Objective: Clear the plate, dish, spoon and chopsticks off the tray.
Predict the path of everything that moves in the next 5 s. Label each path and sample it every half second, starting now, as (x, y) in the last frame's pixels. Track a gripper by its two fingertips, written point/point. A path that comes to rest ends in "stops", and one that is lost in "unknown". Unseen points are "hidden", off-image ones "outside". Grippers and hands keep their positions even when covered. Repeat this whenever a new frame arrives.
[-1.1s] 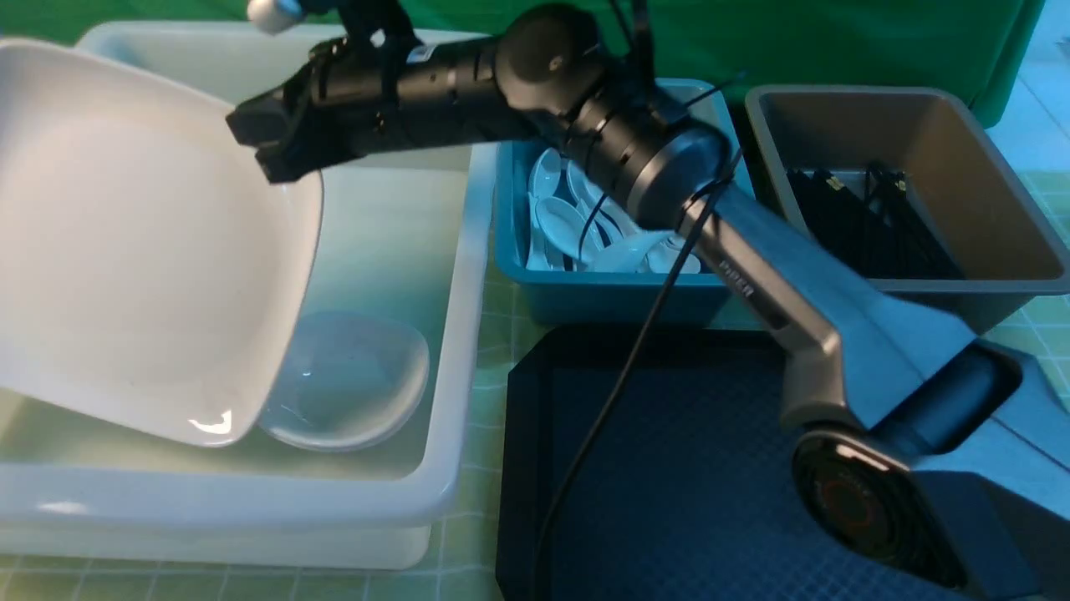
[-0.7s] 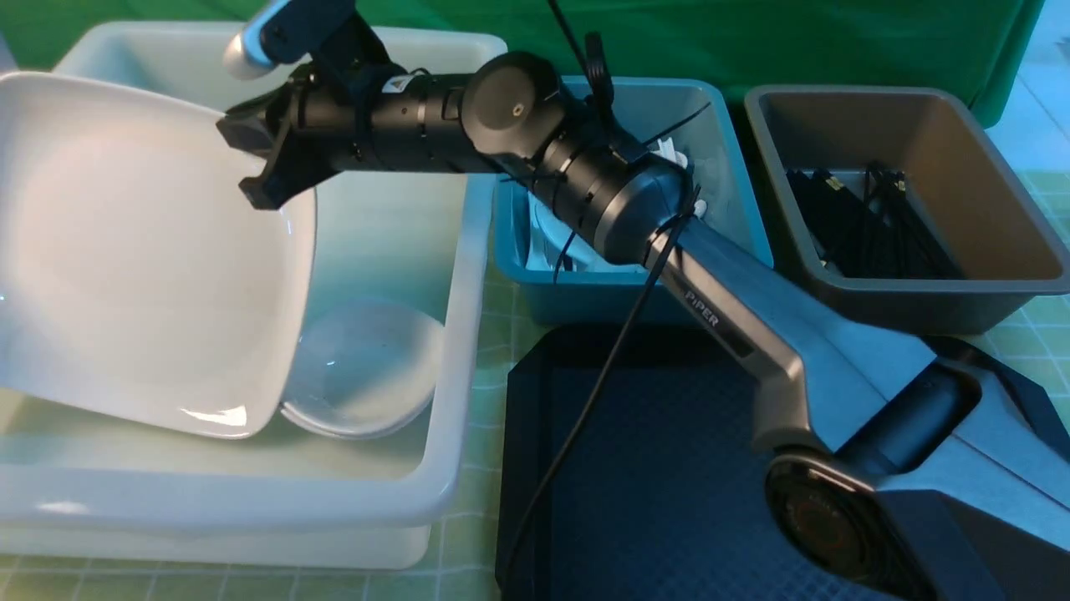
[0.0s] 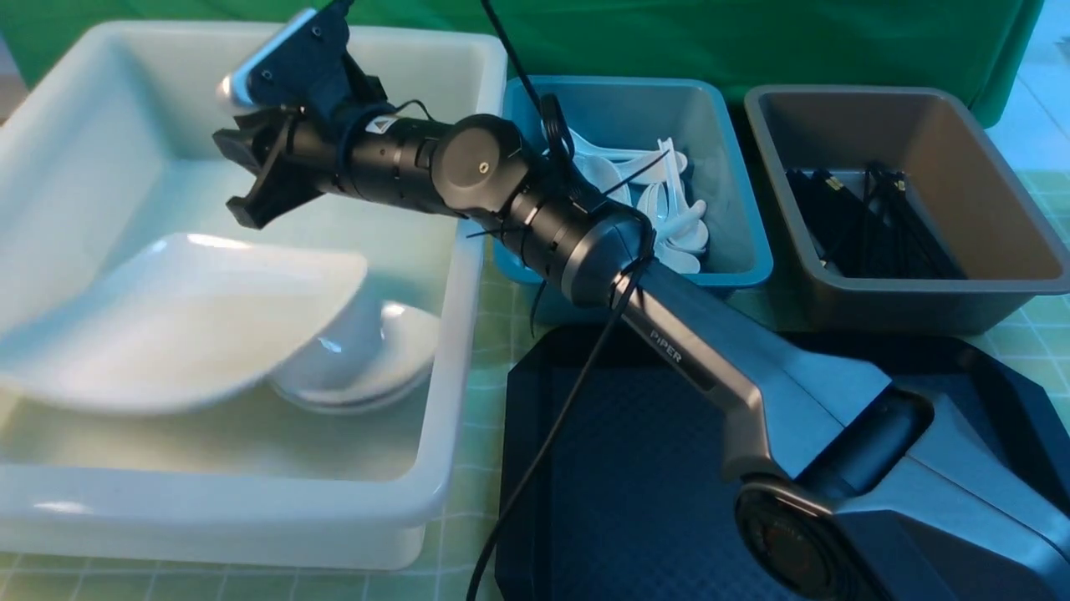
large white square plate: (182, 322) (194, 298) (199, 285) stops
small white dish: (354, 354) (350, 378) (348, 381) (348, 381) (348, 381) (348, 381) (339, 385) (329, 397) (323, 418) stops
robot's left gripper: outside outside outside (237, 224)/(237, 224) (349, 245)/(349, 245) (317, 254)/(317, 254) (361, 273)/(361, 273) (335, 289)/(335, 289) (380, 336)/(381, 336) (304, 186)/(305, 186) (254, 118)/(254, 118)
robot's right gripper: (195, 171)/(212, 157) (205, 166)/(229, 143) outside (757, 107)/(758, 105) (865, 351)/(867, 350) (861, 350)/(863, 349) (850, 336)/(853, 334) (850, 335)/(852, 334) (850, 336)/(853, 333) (870, 329)/(874, 326) outside

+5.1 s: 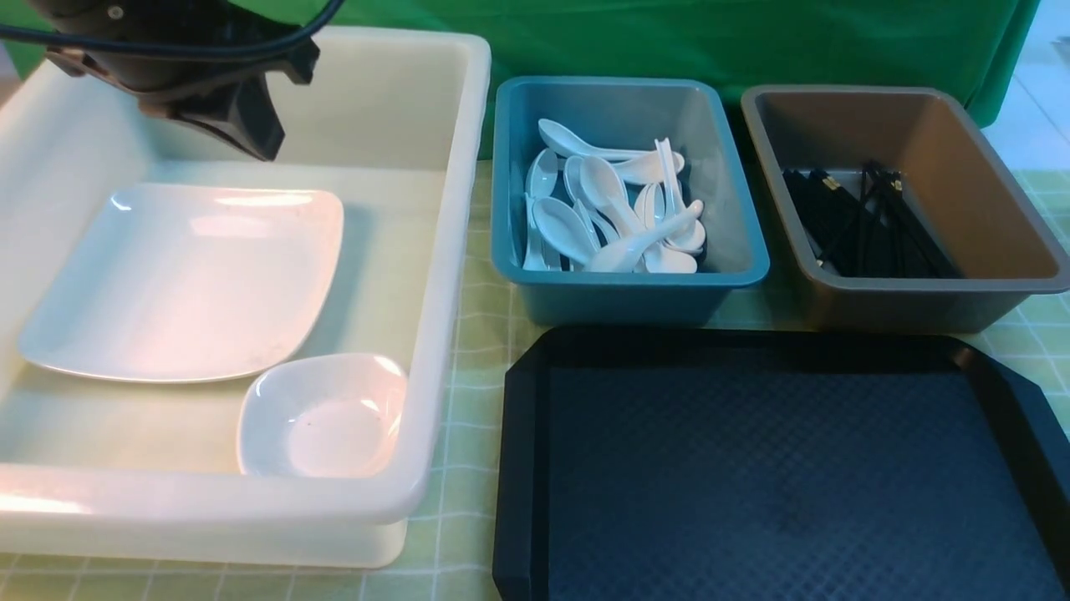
robot's left gripper: (258, 119)/(258, 119) (275, 118)/(275, 118) (275, 118)/(276, 118) (292, 117)/(293, 117) (292, 117)/(293, 117) (227, 68)/(228, 68) (132, 127)/(132, 127) outside outside outside outside

